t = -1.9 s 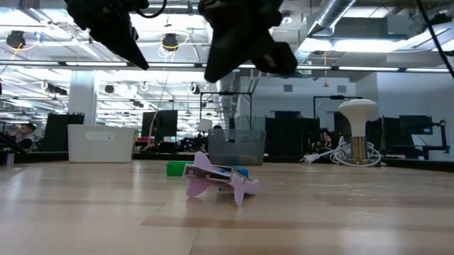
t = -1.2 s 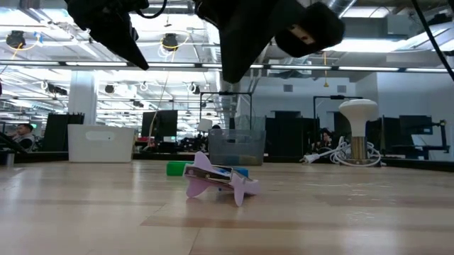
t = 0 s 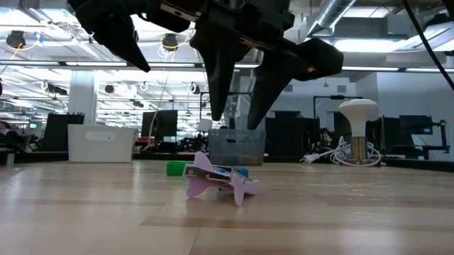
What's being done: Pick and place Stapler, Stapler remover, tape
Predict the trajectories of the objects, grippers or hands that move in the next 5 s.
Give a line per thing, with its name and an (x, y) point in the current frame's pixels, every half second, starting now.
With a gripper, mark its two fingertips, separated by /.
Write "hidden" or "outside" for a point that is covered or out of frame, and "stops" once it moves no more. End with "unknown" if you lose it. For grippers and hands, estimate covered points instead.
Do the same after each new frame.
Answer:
blue staple remover: (233, 178) (233, 178) (233, 178) (233, 178) (236, 178) (247, 178) (236, 178) (230, 175) (222, 164) (221, 140) (235, 108)
robot's right gripper: (217, 121)/(247, 129) (210, 153)/(243, 159) (207, 153)/(237, 158) (207, 153)/(235, 157) (208, 153)/(235, 157) (226, 182)/(255, 184) (233, 181)/(245, 182) (230, 179)/(242, 180) (226, 177)/(237, 177) (224, 145)/(233, 145) (236, 109)/(242, 110)

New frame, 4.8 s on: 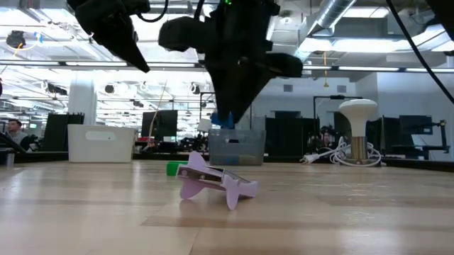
blue staple remover: (223, 120) (234, 95) (234, 98) (236, 115) (238, 133) (238, 150) (238, 154) stops
robot's right gripper: (225, 122)/(233, 122) (237, 95)/(242, 95) (232, 94)/(236, 95) (230, 101)/(234, 102) (233, 126)/(237, 127) (233, 150)/(237, 151) (232, 148)/(236, 149) (220, 131)/(234, 134) (222, 107)/(231, 111) (205, 63)/(208, 71) (167, 83)/(176, 93)

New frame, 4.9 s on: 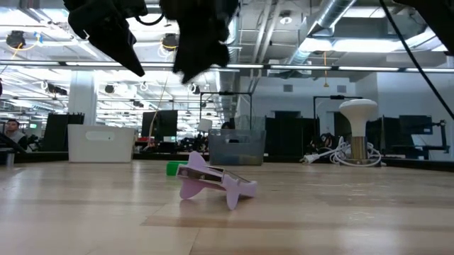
green tape dispenser: (182, 169) (182, 169) (182, 169) (171, 166) (154, 162) (145, 160) (145, 160) (145, 160) (145, 160) (147, 154) (149, 146)
robot's left gripper: (143, 76)/(143, 75) (143, 76)/(142, 76) (131, 75)/(131, 75) (126, 48)/(126, 48) stops
robot's right gripper: (175, 73)/(182, 82) (167, 115)/(177, 121) (170, 140)/(178, 141) (175, 144)/(183, 145) (183, 167)/(189, 165) (175, 161)/(182, 161) (153, 144)/(163, 145) (143, 138)/(154, 141) (145, 162)/(155, 163) (148, 162)/(153, 162) (149, 160)/(151, 161)

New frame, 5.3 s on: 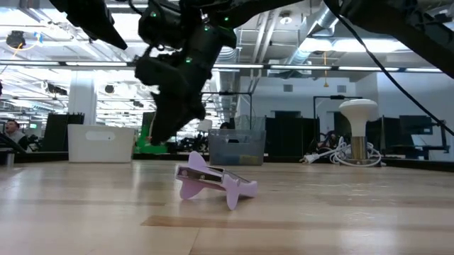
green tape dispenser: (150, 142) (184, 114) (215, 98) (226, 122) (229, 132) (231, 142) (231, 152) stops
robot's right gripper: (153, 142)/(155, 143) (182, 106)/(183, 106) (217, 96)/(218, 96) (225, 124)/(226, 124) (226, 135)/(228, 135) (226, 135)/(229, 136) (226, 135)/(230, 136) (224, 70)/(225, 70) outside outside outside

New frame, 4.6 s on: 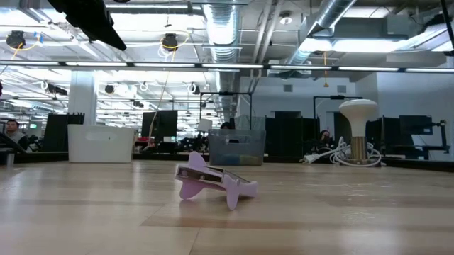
lilac stapler: (215, 181) (215, 181) (215, 181) (215, 181) (215, 181) (215, 181) (215, 181) (222, 182) (228, 182) (231, 183) (221, 186)
robot's right gripper: outside outside (250, 35)/(250, 35) (201, 26)/(199, 27) (215, 35)/(187, 58) (265, 154)/(232, 158) (245, 149)/(216, 156) (252, 147)/(223, 154) (234, 145)/(213, 152) (304, 182)/(276, 188) (228, 165)/(210, 172)

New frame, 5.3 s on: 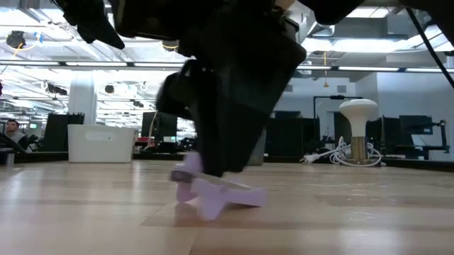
lilac stapler: (215, 188) (255, 176) stops
robot's right gripper: (231, 179)/(215, 184) (195, 24)/(191, 31) (231, 26)/(231, 27) (245, 22)/(245, 22) (263, 39)/(263, 39) (248, 33)/(248, 33) (215, 19)/(215, 19) (256, 67)/(257, 68) (249, 85)/(249, 85) (251, 115)/(261, 118) (260, 131)/(282, 135)

